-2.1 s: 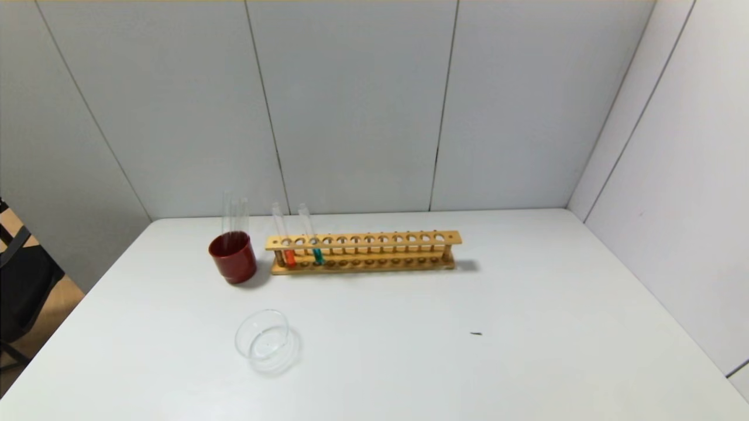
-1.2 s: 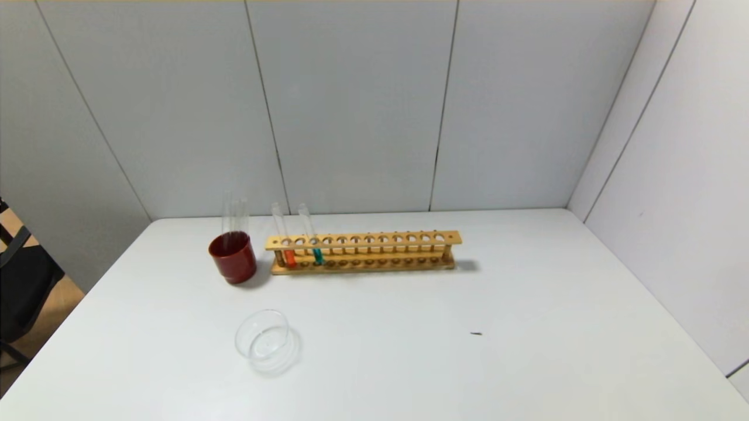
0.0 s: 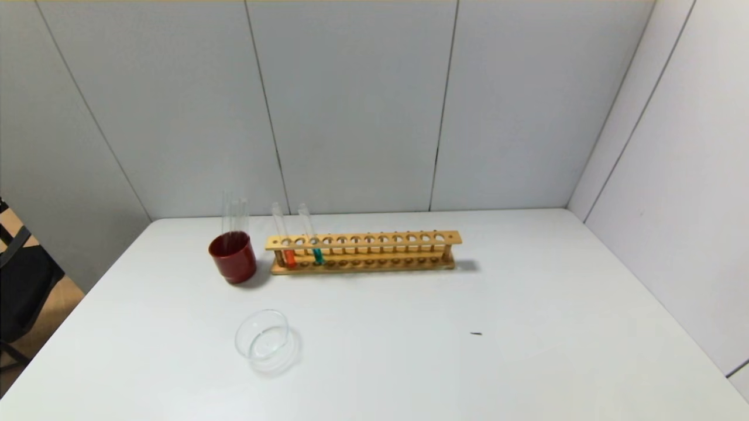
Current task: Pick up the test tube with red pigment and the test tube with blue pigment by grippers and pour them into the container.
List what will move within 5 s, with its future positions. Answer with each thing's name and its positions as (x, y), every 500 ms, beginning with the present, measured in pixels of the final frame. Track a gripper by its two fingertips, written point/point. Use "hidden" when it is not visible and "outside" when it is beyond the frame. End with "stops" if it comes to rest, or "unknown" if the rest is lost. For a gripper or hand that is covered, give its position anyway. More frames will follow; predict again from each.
test tube with red pigment: (283, 235) (283, 235) (283, 235) (283, 235) (283, 235) (283, 235) (283, 235) (284, 235) (282, 222) (260, 180) (208, 185)
robot's left gripper: outside (67, 168)/(149, 168) (179, 193)/(241, 197) (221, 215)/(273, 216) (236, 218)/(285, 218) (245, 214)/(290, 213) (254, 215)/(290, 214) (279, 213)/(286, 213) (281, 201)/(289, 201) (258, 143)/(267, 143) (192, 132)/(203, 135)

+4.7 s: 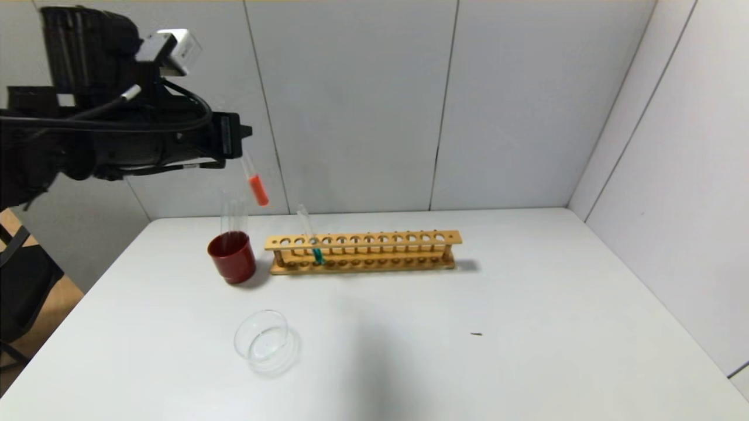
test tube with red pigment: (246, 157) (176, 211) (140, 246) (157, 253) (174, 260) (193, 278) (212, 286) (217, 289) (221, 291) stops
robot's left gripper: (232, 121)/(241, 122) (156, 172)/(168, 179) (138, 235)/(145, 247) (149, 260)/(149, 273) (185, 252)/(183, 263) (203, 272)/(199, 282) (216, 275)/(212, 284) (225, 283)/(219, 292) (226, 281)/(220, 289) (227, 276)/(221, 284) (231, 275)/(224, 282)

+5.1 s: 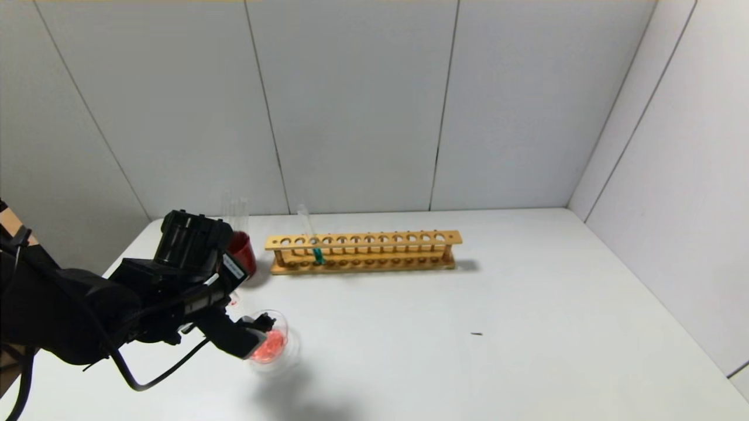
test tube with red pigment: (226, 291) (226, 291) (226, 272) (200, 248) (158, 222) (182, 208) (206, 206) (216, 224) (223, 233) (228, 236) (228, 236)
robot's left gripper: (231, 276)/(224, 283) (232, 275)/(224, 282) (227, 266)/(220, 274) (195, 221)/(196, 232) (157, 205)/(168, 211) (168, 166)/(178, 167) (199, 184)/(208, 184) (209, 203)/(217, 203) (215, 208)/(228, 209) (205, 207)/(248, 210) (202, 185)/(252, 190)

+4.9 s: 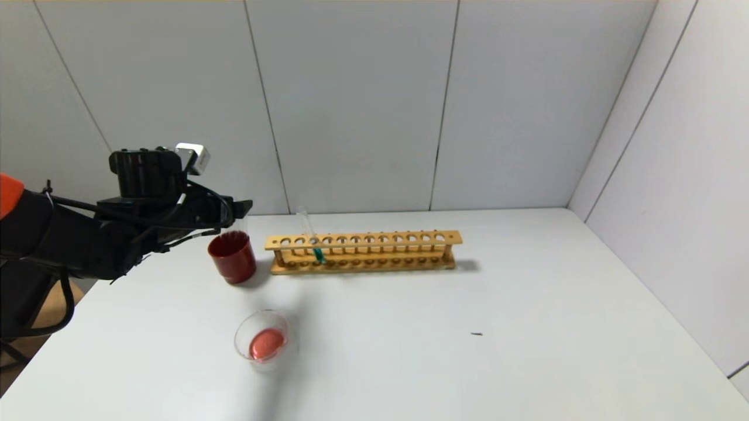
test tube with blue pigment: (311, 235) (311, 235) (311, 235) (311, 235) (311, 235) (311, 234) (311, 230) (309, 214) (298, 176) (244, 210) (223, 248)
robot's left gripper: (199, 193)/(248, 197) (240, 179)/(293, 186) (263, 221)/(317, 236) (285, 212)/(333, 221) (286, 216)/(330, 222) (296, 216)/(328, 221) (313, 218)/(321, 219) (315, 199)/(322, 200) (305, 155)/(314, 157) (259, 186)/(266, 193) (251, 230)/(253, 240)

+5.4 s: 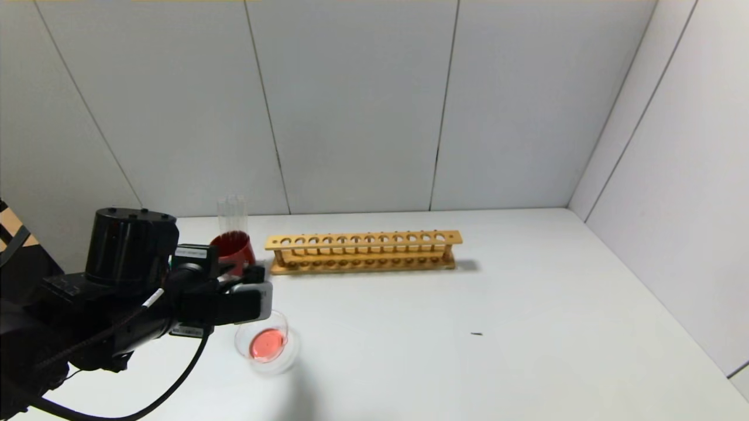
test tube with blue pigment: (214, 278) (220, 284) (213, 284) (213, 288) (218, 286) (219, 283) (220, 278) (220, 264) (219, 264) (218, 259) (218, 256)
robot's left gripper: (231, 265)/(231, 276) (230, 277)/(229, 287) (215, 276)/(212, 285) (219, 275)/(215, 284) (225, 276)/(220, 284) (228, 269)/(222, 277) (228, 267)/(222, 274) (229, 255)/(223, 261) (229, 254)/(223, 261) stops

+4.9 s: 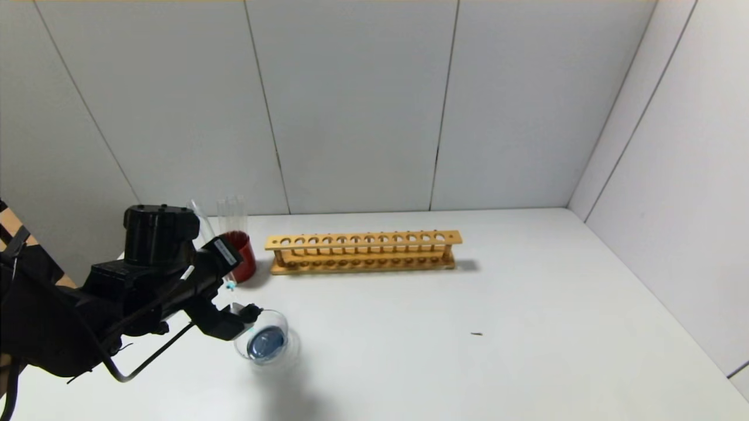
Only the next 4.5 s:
test tube with blue pigment: (218, 257) (223, 254) (228, 254) (224, 255) (190, 258) (157, 246) (191, 210) (201, 217) (212, 224) (220, 229)
robot's left gripper: (230, 251)/(222, 257) (236, 253)/(228, 258) (240, 256)/(233, 261) (241, 255)/(233, 260) (209, 251)/(206, 261) (152, 243)/(162, 251) (188, 184)/(199, 185) (193, 189)/(202, 189) (212, 203)/(220, 203) (215, 207)/(222, 207)

